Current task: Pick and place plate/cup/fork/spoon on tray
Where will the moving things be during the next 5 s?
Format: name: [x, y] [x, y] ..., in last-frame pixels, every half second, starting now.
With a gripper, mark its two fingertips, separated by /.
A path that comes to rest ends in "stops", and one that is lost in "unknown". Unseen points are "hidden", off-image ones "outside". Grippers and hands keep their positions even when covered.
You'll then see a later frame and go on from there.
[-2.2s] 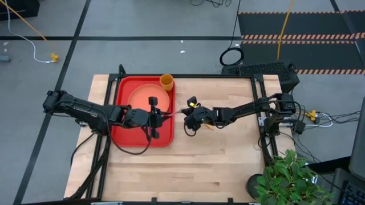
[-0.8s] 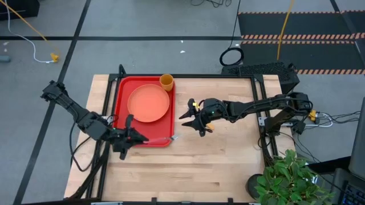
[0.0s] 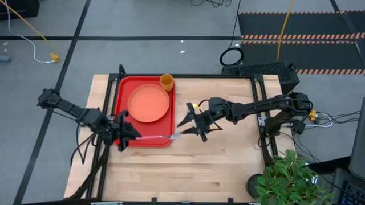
fork with pink handle: [159, 137] [158, 138] [158, 138] [160, 133] [161, 126] [159, 121] [155, 123] [148, 130] stops
robot's left gripper: [141, 138]/[141, 139] [141, 138]/[141, 139] [141, 137]/[141, 138] [146, 131]/[146, 133] [150, 113]/[151, 121] [143, 109]/[145, 119] [138, 103]/[140, 112] [139, 104]/[141, 113] [142, 106]/[143, 115] stops
robot's right gripper: [180, 134]/[177, 127] [180, 138]/[178, 135] [179, 137]/[179, 136] [179, 138]/[179, 137] [177, 130]/[177, 130] [177, 124]/[177, 124] [169, 128]/[169, 128] [160, 133]/[160, 133] [160, 129]/[160, 129] [162, 127]/[161, 126] [162, 130]/[161, 129]

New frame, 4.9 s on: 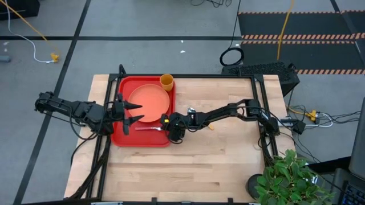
spoon with orange handle: [201, 118] [201, 118] [201, 118] [201, 118] [201, 118] [201, 118] [201, 118] [201, 118] [201, 119] [196, 117] [184, 120]
robot's left gripper: [143, 106]/[144, 115] [143, 106]/[144, 115] [143, 106]/[144, 115] [143, 107]/[144, 116] [144, 110]/[145, 119] [151, 114]/[152, 123] [154, 120]/[154, 129] [154, 120]/[154, 129] [154, 119]/[154, 129] [154, 113]/[155, 123] [160, 115]/[160, 125]
robot's right gripper: [162, 129]/[161, 128] [162, 132]/[159, 129] [161, 133]/[158, 130] [162, 131]/[159, 128] [169, 127]/[167, 122] [184, 121]/[184, 116] [195, 121]/[196, 116] [198, 123]/[199, 116] [200, 120]/[200, 117] [196, 115]/[196, 114] [182, 119]/[182, 118]

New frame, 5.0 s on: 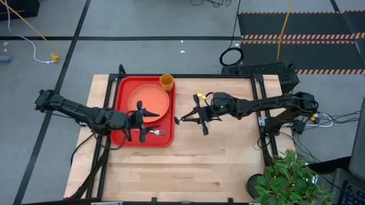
spoon with orange handle: [184, 120] [183, 122] [180, 124] [180, 126] [179, 122] [167, 111] [163, 112] [161, 117] [161, 121] [162, 126] [163, 130]
robot's left gripper: [160, 115]/[160, 125] [174, 114]/[176, 129] [181, 114]/[181, 125] [184, 119]/[183, 127] [186, 126]/[185, 128] [169, 113]/[169, 114] [156, 109]/[157, 110] [153, 111]/[154, 112] [154, 111]/[155, 113] [159, 119]/[160, 127] [161, 126]/[160, 133]
robot's right gripper: [182, 119]/[182, 118] [183, 122]/[182, 121] [180, 124]/[180, 123] [180, 127]/[179, 126] [179, 127]/[179, 126] [176, 121]/[175, 116] [174, 116]/[174, 108] [173, 123]/[172, 118] [173, 123]/[173, 123] [175, 130]/[175, 130] [177, 134]/[177, 134]

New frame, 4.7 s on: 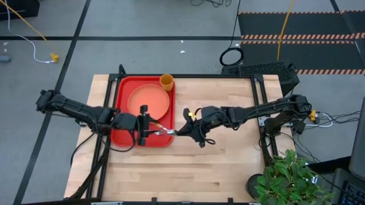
spoon with orange handle: [163, 128] [163, 131] [163, 134] [159, 135] [149, 138] stops
robot's left gripper: [160, 122]/[160, 130] [161, 130]/[160, 136] [159, 135]/[158, 137] [155, 135]/[155, 136] [143, 138]/[143, 140] [144, 138]/[144, 141] [144, 134]/[144, 141] [145, 124]/[145, 126] [144, 126]/[144, 126] stops
robot's right gripper: [176, 133]/[176, 133] [178, 134]/[178, 134] [179, 136]/[179, 135] [179, 136]/[178, 135] [177, 127]/[176, 125] [176, 127]/[176, 124] [178, 124]/[177, 121] [193, 121]/[193, 121] [206, 123]/[206, 123] [214, 125]/[214, 125] [217, 126]/[217, 126]

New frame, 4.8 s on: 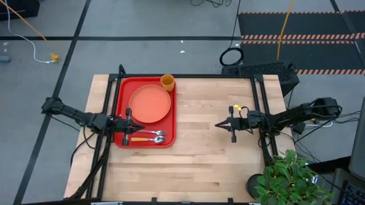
robot's left gripper: [145, 128]/[145, 128] [144, 130]/[144, 130] [144, 129]/[144, 129] [144, 129]/[144, 129] [142, 126]/[142, 126] [142, 124]/[142, 124] [143, 120]/[143, 120] stops
robot's right gripper: [215, 126]/[215, 126] [219, 128]/[219, 128] [224, 129]/[224, 129] [228, 123]/[228, 123] stops

